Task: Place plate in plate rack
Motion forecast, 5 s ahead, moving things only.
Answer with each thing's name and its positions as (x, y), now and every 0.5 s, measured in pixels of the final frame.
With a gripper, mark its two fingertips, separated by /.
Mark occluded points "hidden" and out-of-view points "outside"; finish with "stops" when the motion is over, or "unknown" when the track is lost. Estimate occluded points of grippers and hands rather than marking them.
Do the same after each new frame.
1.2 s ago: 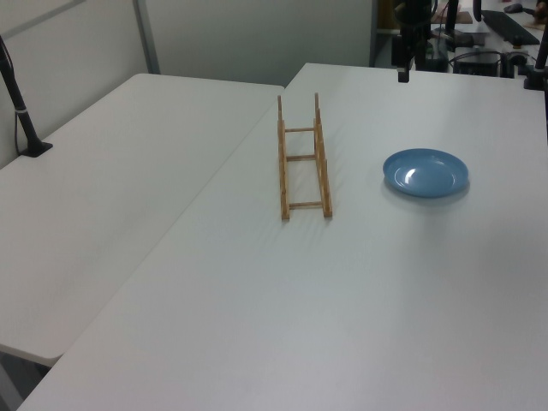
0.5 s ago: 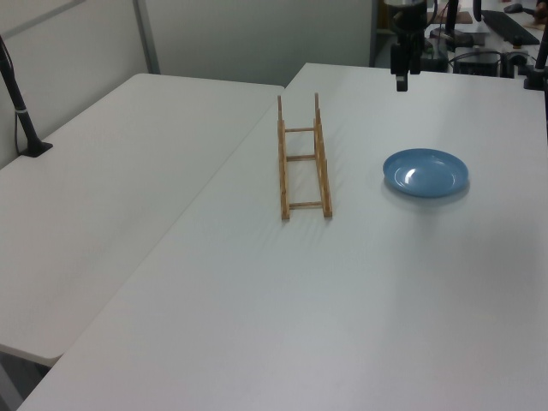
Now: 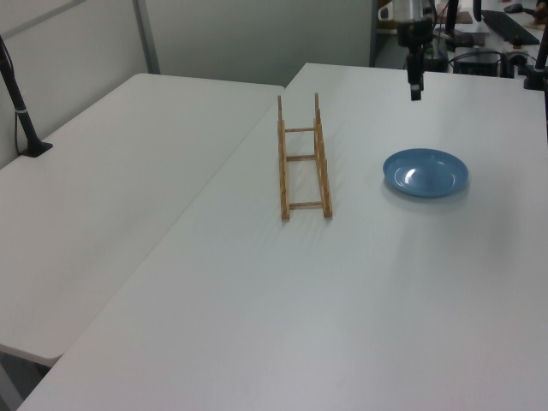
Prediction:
blue plate: (426, 173) (426, 173) (426, 173) (426, 174) (413, 174) (394, 129) (363, 96) (330, 87) (315, 116) (313, 135) (312, 146)
gripper: (419, 92)/(416, 101) (414, 125)/(415, 133) (411, 144)/(411, 151) (413, 154)/(413, 159) (410, 154)/(410, 155) (395, 108)/(395, 108) (370, 57)/(370, 58) (346, 41)/(345, 43) (330, 71)/(330, 73) (325, 90)/(325, 92) (322, 104)/(322, 106)

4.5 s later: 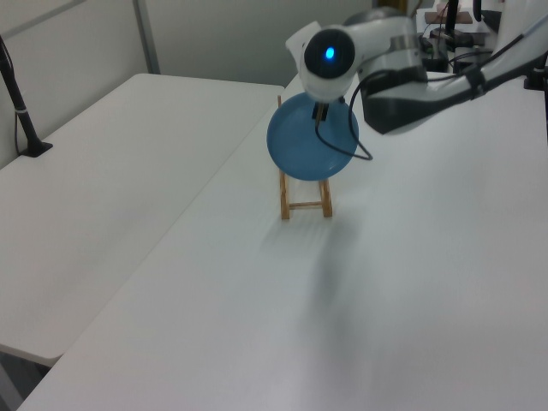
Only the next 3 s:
blue plate: (313, 136) (312, 147) (312, 160) (311, 164) stops
gripper: (325, 92)/(324, 94) (322, 104)/(322, 106) (320, 116)/(320, 118) (320, 116)/(319, 126) (318, 99)/(309, 139) (315, 106)/(297, 141) (345, 105)/(324, 127)

